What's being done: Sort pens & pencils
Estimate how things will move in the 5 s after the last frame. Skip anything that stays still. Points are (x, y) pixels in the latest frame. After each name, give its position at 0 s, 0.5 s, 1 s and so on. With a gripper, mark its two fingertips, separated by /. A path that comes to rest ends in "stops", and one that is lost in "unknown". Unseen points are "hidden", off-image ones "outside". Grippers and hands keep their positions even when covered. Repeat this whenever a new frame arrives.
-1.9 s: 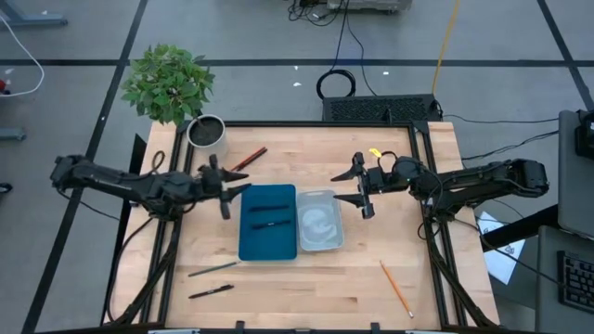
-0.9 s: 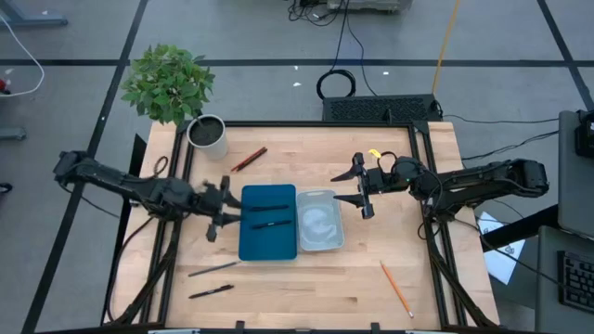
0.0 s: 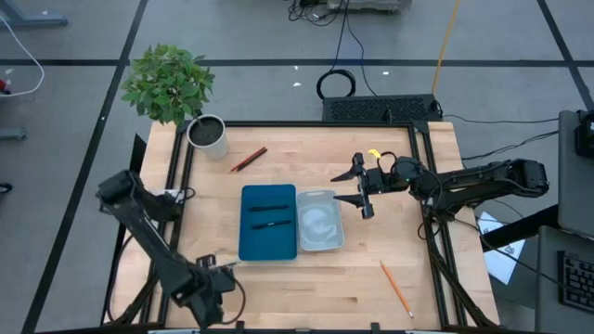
black pen: hidden hidden hidden hidden hidden hidden hidden (281, 185) (278, 194) (275, 203) (273, 210)
robot's left gripper: (220, 287)/(221, 296) (216, 284)/(218, 292) (213, 288)/(215, 296) (211, 286)/(213, 293) (212, 289)/(212, 290) (234, 274)/(234, 275) (286, 216)/(286, 217) (283, 185)/(283, 186) (279, 193)/(279, 194) (276, 199)/(276, 200) (269, 207)/(270, 209)

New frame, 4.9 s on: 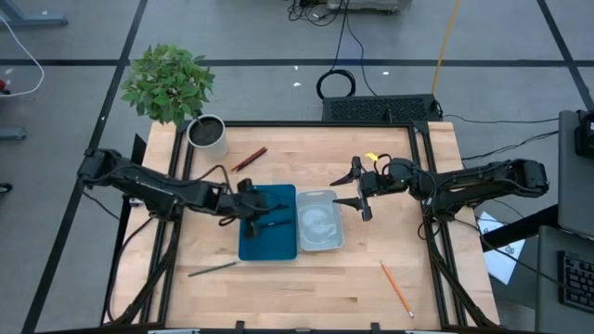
robot's left gripper: (268, 209)/(268, 210) (269, 204)/(270, 213) (269, 191)/(271, 202) (254, 179)/(256, 190) (252, 180)/(254, 192) (249, 167)/(253, 176) (257, 160)/(263, 167) (255, 152)/(261, 157) (260, 150)/(266, 156) (259, 152)/(265, 158) (259, 156)/(265, 162)
robot's right gripper: (333, 199)/(330, 185) (333, 200)/(330, 186) (333, 200)/(330, 186) (331, 193)/(330, 178) (331, 189)/(331, 175) (331, 189)/(331, 175) (331, 183)/(332, 168) (334, 159)/(338, 145) (336, 152)/(340, 139) stops

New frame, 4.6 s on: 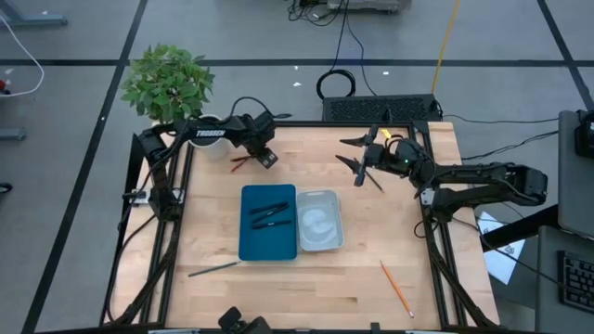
dark red and black pen: (250, 157) (250, 160) (251, 163) (251, 166) (251, 166) (251, 166) (251, 166) (252, 168) (260, 161) (278, 153) (271, 165)
robot's left gripper: (259, 151)/(265, 157) (260, 157)/(265, 163) (259, 159)/(262, 164) (259, 162)/(260, 162) (260, 160)/(260, 161) (253, 163)/(257, 169) (253, 165)/(257, 171) (255, 169)/(255, 169) (260, 160)/(260, 161) (285, 147)/(285, 148) (269, 164)/(269, 165)
robot's right gripper: (336, 154)/(340, 141) (336, 154)/(340, 141) (336, 154)/(340, 141) (336, 154)/(340, 141) (336, 154)/(340, 141) (336, 154)/(340, 141) (336, 154)/(340, 141) (336, 154)/(340, 141) (336, 154)/(340, 141) (336, 155)/(340, 142) (335, 174)/(334, 161)

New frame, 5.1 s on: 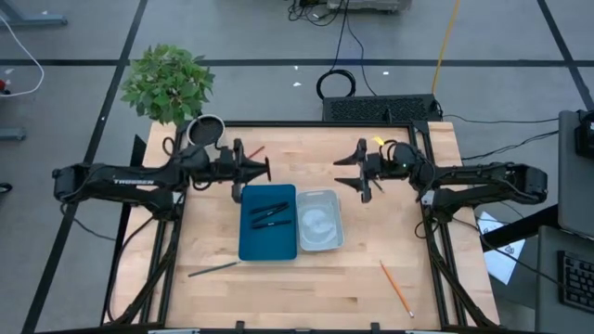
dark red and black pen: (268, 169) (269, 180) (266, 211) stops
robot's left gripper: (269, 167)/(269, 168) (270, 179)/(270, 180) (267, 212)/(267, 213) (273, 214)/(273, 219) (273, 204)/(273, 215) (258, 175)/(260, 182) (252, 178)/(253, 185) stops
robot's right gripper: (335, 177)/(334, 164) (335, 180)/(333, 166) (334, 181)/(333, 167) (334, 181)/(333, 167) (334, 181)/(333, 168) (333, 182)/(332, 168) (333, 181)/(332, 167) (338, 160)/(344, 150) (360, 162)/(369, 156) (353, 166)/(362, 160) (358, 166)/(360, 165)

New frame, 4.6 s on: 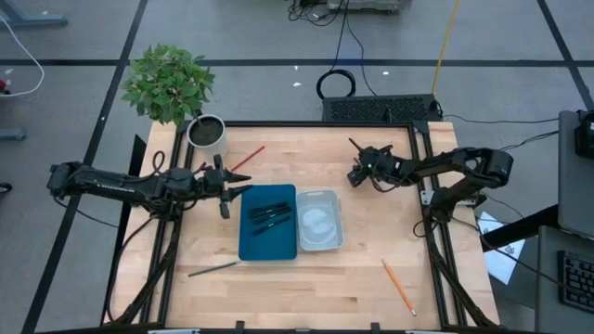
robot's right gripper: (353, 166)/(362, 161) (359, 166)/(359, 165) (358, 166)/(358, 166) (352, 164)/(352, 164) (360, 169)/(360, 169) (379, 178)/(384, 173) (384, 179)/(391, 175) (381, 186)/(386, 183) (384, 191)/(388, 189) (387, 191)/(387, 190) (383, 187)/(383, 187)

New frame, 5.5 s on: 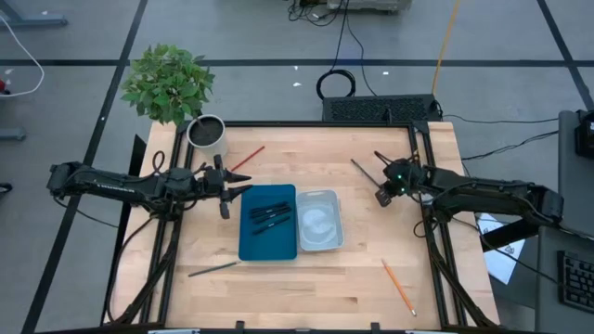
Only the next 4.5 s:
dark gray pencil: (368, 175) (368, 175) (368, 175) (368, 175) (368, 175) (368, 175) (367, 175) (365, 175) (364, 174) (355, 161)
robot's right gripper: (380, 186)/(380, 186) (378, 185)/(378, 185) (379, 183)/(381, 182) (382, 187)/(388, 183) (381, 195)/(386, 192) (378, 193)/(382, 190) (379, 193)/(382, 191) (382, 195)/(383, 195) (379, 187)/(379, 187) (370, 174)/(370, 174)

